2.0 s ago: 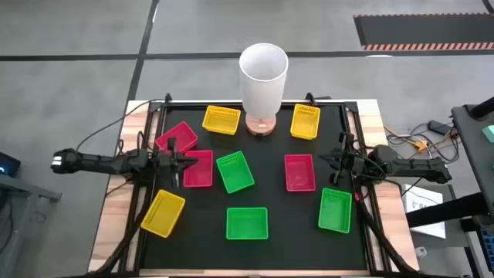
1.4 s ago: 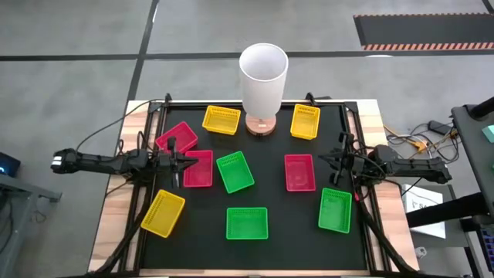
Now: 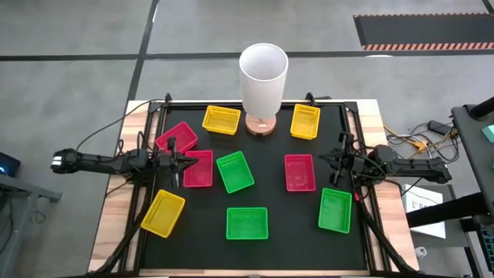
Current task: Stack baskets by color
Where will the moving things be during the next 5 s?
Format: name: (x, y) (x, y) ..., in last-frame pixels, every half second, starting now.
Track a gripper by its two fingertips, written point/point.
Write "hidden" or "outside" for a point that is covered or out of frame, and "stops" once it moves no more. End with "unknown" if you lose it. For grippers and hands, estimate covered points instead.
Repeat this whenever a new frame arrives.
left gripper: (198, 159)/(198, 161) (198, 159)/(198, 161) (198, 159)/(198, 161) (197, 158)/(197, 159) (192, 152)/(192, 153) (189, 149)/(189, 151) (187, 148)/(187, 150) (187, 147)/(187, 148) (203, 149)/(203, 150) (211, 148)/(211, 150) (206, 145)/(206, 146)
right gripper: (319, 156)/(319, 158) (319, 156)/(319, 158) (319, 156)/(319, 158) (319, 156)/(319, 157) (319, 154)/(319, 155) (320, 148)/(320, 149) (318, 144)/(318, 146) (318, 144)/(318, 146) (316, 150)/(316, 152) (306, 155)/(305, 161) (283, 161)/(280, 174)

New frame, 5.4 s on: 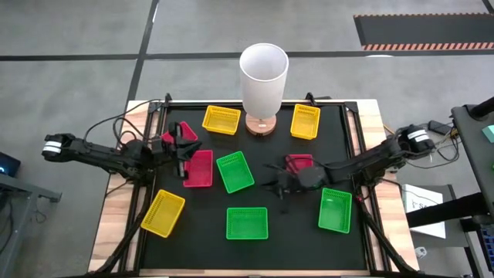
green plastic basket: (235, 171) (235, 171) (235, 171) (235, 171) (235, 171) (242, 168) (242, 168) (243, 171) (245, 187) (247, 203) (249, 219)
left gripper: (203, 142)/(203, 144) (198, 140)/(198, 142) (194, 138)/(194, 140) (190, 137)/(190, 138) (188, 136)/(188, 137) (188, 135)/(188, 137) (188, 135)/(188, 137) (188, 135)/(188, 137) (190, 136)/(190, 138) (192, 137)/(192, 139) (196, 139)/(196, 140)
right gripper: (264, 165)/(260, 185) (250, 169)/(247, 188) (235, 174)/(235, 191) (234, 173)/(225, 185) (235, 172)/(222, 180) (232, 172)/(228, 174) (232, 172)/(229, 174) (233, 176)/(231, 178) (242, 196)/(241, 199) (250, 216)/(249, 219) (253, 231)/(252, 235)

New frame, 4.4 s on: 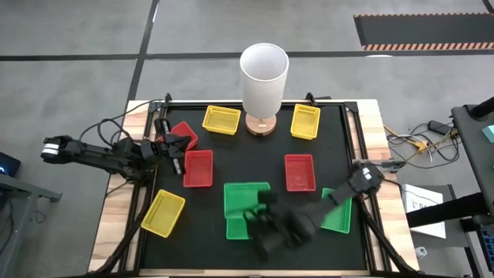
green plastic basket: (247, 200) (249, 215) (249, 228) (248, 222) (248, 219) stops
left gripper: (191, 137)/(191, 138) (195, 138)/(195, 140) (198, 140)/(198, 141) (198, 140)/(198, 141) (198, 140)/(198, 141) (198, 140)/(198, 141) (198, 140)/(198, 141) (197, 139)/(197, 140) (198, 139)/(198, 141) (206, 145)/(206, 146) (220, 149)/(220, 150)
right gripper: (249, 212)/(249, 215) (252, 228)/(252, 231) (254, 241)/(253, 244) (252, 236)/(251, 239) (252, 232)/(251, 235) (252, 228)/(250, 233) (254, 225)/(249, 235) (263, 217)/(259, 233) (281, 195)/(281, 213) (291, 176)/(290, 186) (298, 163)/(297, 166)

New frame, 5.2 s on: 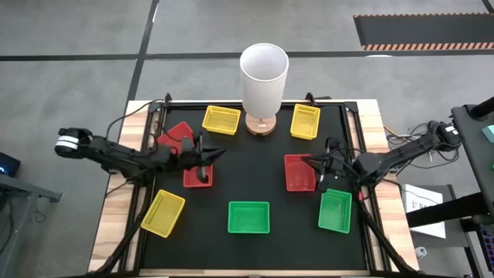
red plastic basket: (198, 168) (198, 168) (198, 168) (198, 168) (198, 168) (198, 168) (198, 165) (205, 157) (192, 139) (177, 135) (174, 135)
left gripper: (226, 149)/(226, 151) (247, 154)/(247, 156) (225, 173)/(219, 181) (217, 167)/(207, 171) (215, 167)/(205, 169) (213, 167)/(208, 169) (212, 167)/(210, 167) (217, 162)/(214, 162) (202, 148)/(200, 148) (187, 146)/(186, 144) (184, 147)/(183, 145)
right gripper: (301, 158)/(301, 159) (310, 149)/(310, 151) (308, 150)/(308, 151) stops

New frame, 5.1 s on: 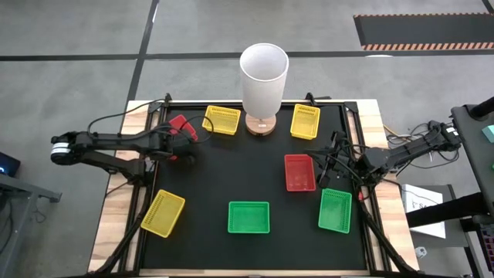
left gripper: (184, 147)/(183, 145) (186, 149)/(184, 147) (189, 150)/(183, 144) (209, 153)/(203, 145) (236, 160)/(234, 154) (237, 162)/(237, 155) (230, 149)/(229, 139) (225, 137)/(225, 127) (223, 135)/(223, 129) (221, 134)/(221, 131) (220, 141)/(220, 139)

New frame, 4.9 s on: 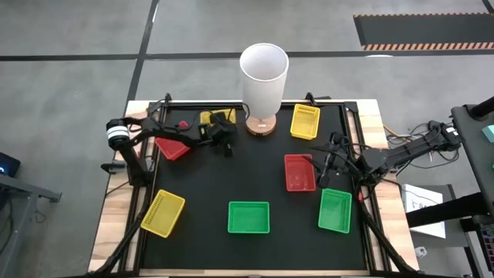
yellow plastic basket: (218, 124) (222, 144) (228, 174) (231, 177) (234, 179) (235, 178) (239, 173) (246, 170) (262, 162) (285, 153) (303, 130)
left gripper: (219, 137)/(219, 134) (221, 158)/(221, 155) (222, 185)/(223, 183) (224, 187)/(225, 185) (226, 188)/(226, 186) (227, 188)/(228, 185) (234, 194)/(237, 183) (239, 196)/(242, 182) (232, 190)/(233, 178) (225, 183)/(225, 172) (225, 181)/(225, 170)
right gripper: (310, 148)/(301, 156) (293, 158)/(288, 171) (262, 178)/(267, 191) (250, 174)/(254, 188) (240, 172)/(244, 185) (242, 175)/(244, 181) (245, 173)/(246, 176) (253, 171)/(253, 173) (272, 161)/(272, 163) (298, 153)/(298, 155) (315, 133)/(315, 135)

